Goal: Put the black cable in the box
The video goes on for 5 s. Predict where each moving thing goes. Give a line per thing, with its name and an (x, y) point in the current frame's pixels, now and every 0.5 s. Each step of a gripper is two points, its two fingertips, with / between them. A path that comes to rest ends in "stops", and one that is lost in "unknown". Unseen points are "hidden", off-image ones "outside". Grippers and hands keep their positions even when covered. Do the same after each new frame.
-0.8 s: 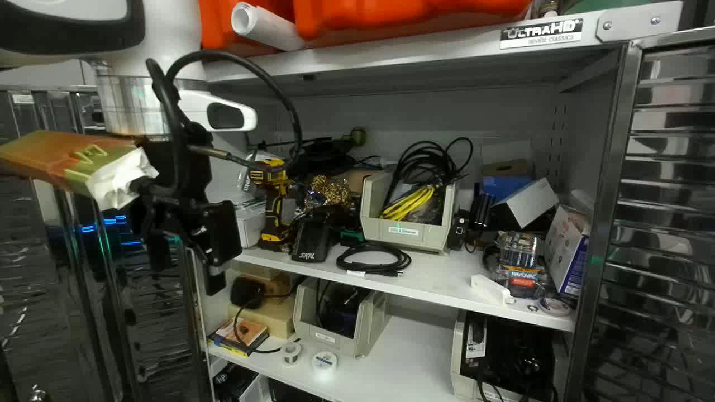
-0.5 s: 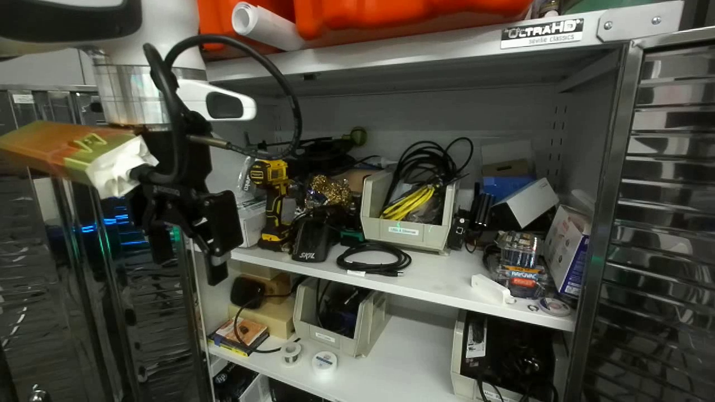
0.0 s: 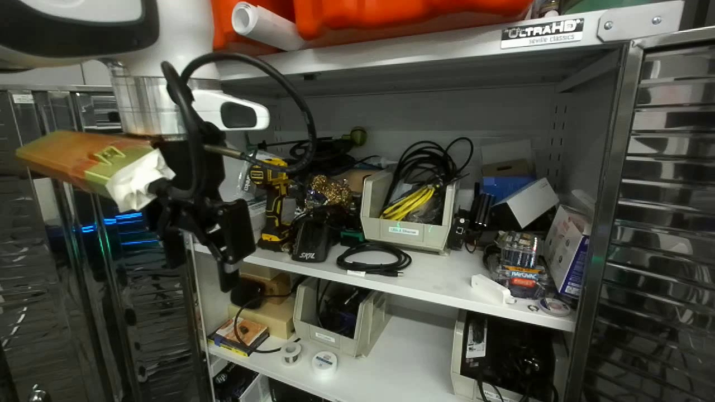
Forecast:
coiled black cable: (374, 259) (374, 259) (374, 259) (374, 259) (374, 259) (372, 259) (367, 261) (356, 262) (358, 235) (375, 204) (401, 191)
gripper: (231, 286)/(181, 267) (320, 295)/(276, 273) (383, 288)/(349, 266) (396, 272)/(368, 252) (396, 274)/(370, 255) (393, 273)/(378, 264) (391, 271)/(387, 269) (381, 275)/(377, 273) (381, 235)/(376, 233) (408, 194)/(403, 193) (420, 188)/(416, 187)

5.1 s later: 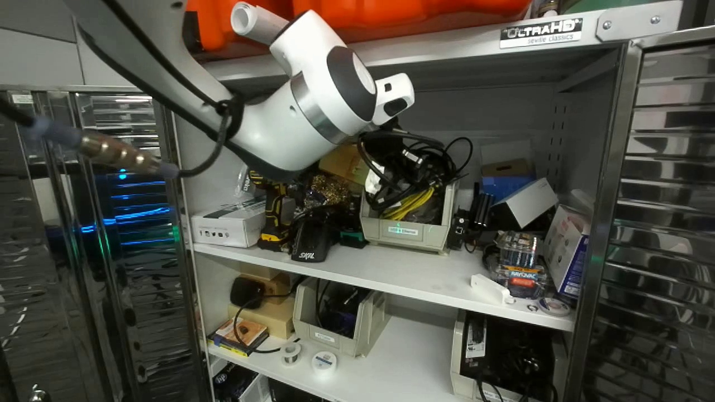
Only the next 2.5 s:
gripper: (422, 184)/(418, 183) (424, 172)/(419, 171) (435, 183)/(431, 182) (432, 179)/(411, 177) (395, 190)/(365, 184) (318, 254)/(290, 238)

